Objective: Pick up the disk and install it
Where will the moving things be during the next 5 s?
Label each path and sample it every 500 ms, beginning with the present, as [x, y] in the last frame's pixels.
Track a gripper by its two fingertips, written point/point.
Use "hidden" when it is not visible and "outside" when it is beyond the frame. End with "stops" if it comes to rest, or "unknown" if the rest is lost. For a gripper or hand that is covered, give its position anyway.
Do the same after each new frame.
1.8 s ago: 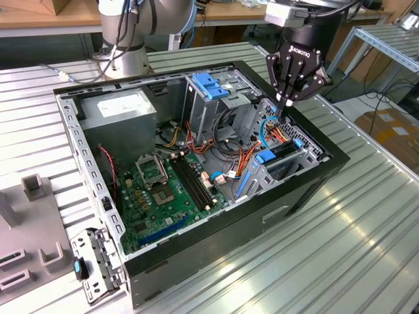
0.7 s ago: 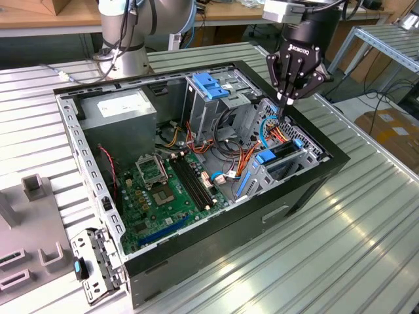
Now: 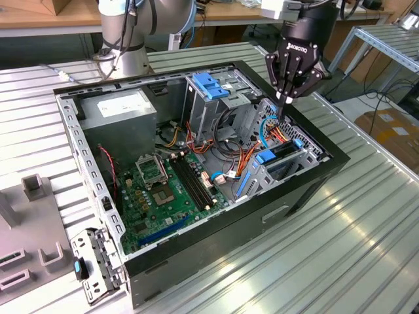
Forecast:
gripper: [284, 114]/[284, 114] [281, 113]/[282, 113] [281, 112]/[281, 112] [279, 111]/[284, 114] [280, 112]/[285, 115] [279, 114]/[285, 116] [279, 116]/[284, 119] [279, 118]/[283, 121] [280, 119]/[282, 120] [281, 122]/[284, 123] [283, 127]/[285, 128]

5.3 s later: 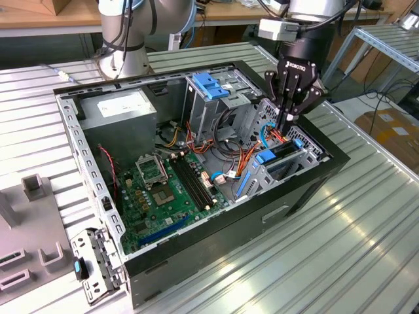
gripper: [283, 129]/[285, 130] [282, 132]/[285, 133] [282, 133]/[284, 135] [282, 135]/[285, 136] [282, 136]/[285, 138] [282, 138]/[285, 139] stops

